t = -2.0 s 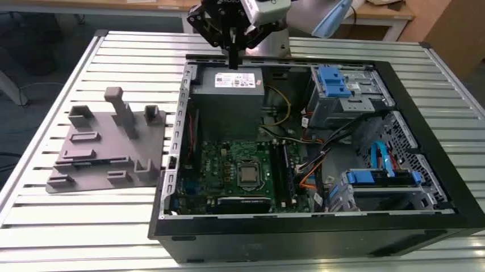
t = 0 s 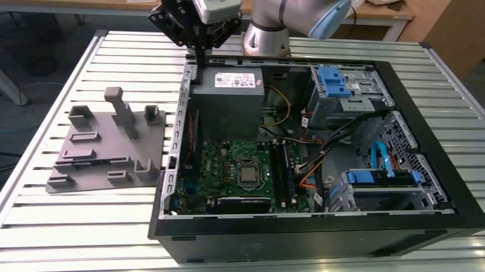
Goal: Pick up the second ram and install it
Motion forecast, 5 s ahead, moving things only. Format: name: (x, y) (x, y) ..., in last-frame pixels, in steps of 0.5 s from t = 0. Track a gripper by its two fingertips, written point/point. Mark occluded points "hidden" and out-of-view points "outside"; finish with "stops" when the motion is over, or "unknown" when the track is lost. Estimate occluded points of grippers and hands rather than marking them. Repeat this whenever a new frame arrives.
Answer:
gripper: (206, 67)/(206, 67) (198, 66)/(198, 66) (191, 66)/(191, 66) (181, 66)/(181, 66) (171, 66)/(171, 66) (164, 66)/(164, 66) (157, 66)/(157, 66) (148, 65)/(148, 65) (139, 65)/(139, 65) (130, 65)/(130, 65) (121, 65)/(121, 65)

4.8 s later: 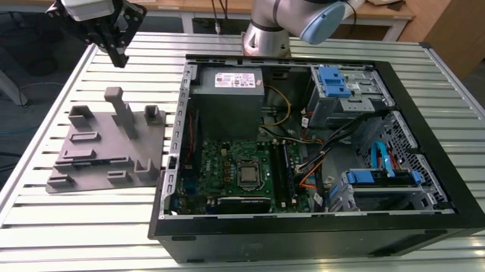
gripper: (125, 65)/(125, 65) (117, 65)/(117, 65) (109, 65)/(109, 65) (103, 65)/(103, 65) (96, 65)/(96, 65) (87, 65)/(87, 65) (81, 66)/(81, 66) (76, 70)/(76, 70) (71, 75)/(71, 75) (65, 80)/(65, 80) (60, 84)/(60, 84)

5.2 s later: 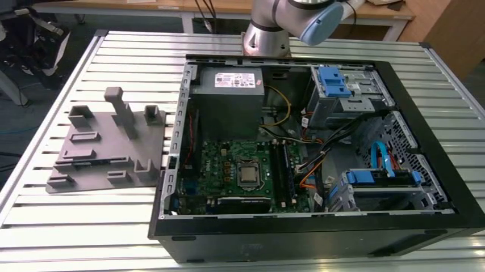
gripper: (58, 85)/(58, 85) (51, 89)/(51, 89) (45, 93)/(45, 93) (40, 97)/(40, 97) (37, 100)/(37, 100) (35, 103)/(35, 103) (33, 107)/(33, 107) (31, 114)/(31, 114) (29, 120)/(29, 120) (28, 125)/(28, 125) (29, 130)/(29, 130)

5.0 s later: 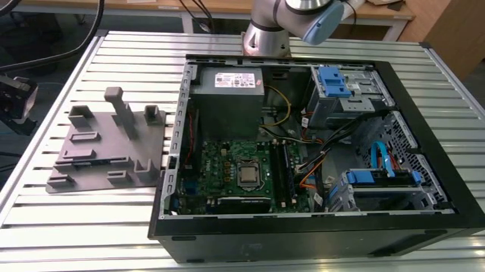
gripper: (29, 130)/(29, 130) (32, 134)/(32, 134) (34, 137)/(34, 137) (35, 139)/(35, 139) (37, 141)/(37, 141) (38, 143)/(38, 143) (39, 145)/(39, 145) (40, 148)/(40, 148) (41, 151)/(41, 151) (47, 153)/(47, 153) (55, 155)/(55, 155)

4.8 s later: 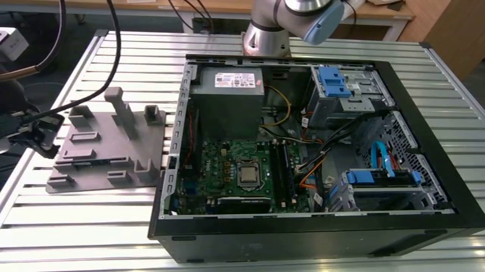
gripper: (52, 154)/(52, 154) (58, 155)/(58, 155) (61, 153)/(61, 153) (63, 150)/(63, 150) (65, 150)/(65, 150) (66, 151)/(66, 151) (68, 152)/(68, 152) (70, 153)/(70, 153) (73, 154)/(73, 154) (77, 155)/(77, 155) (81, 155)/(81, 155)

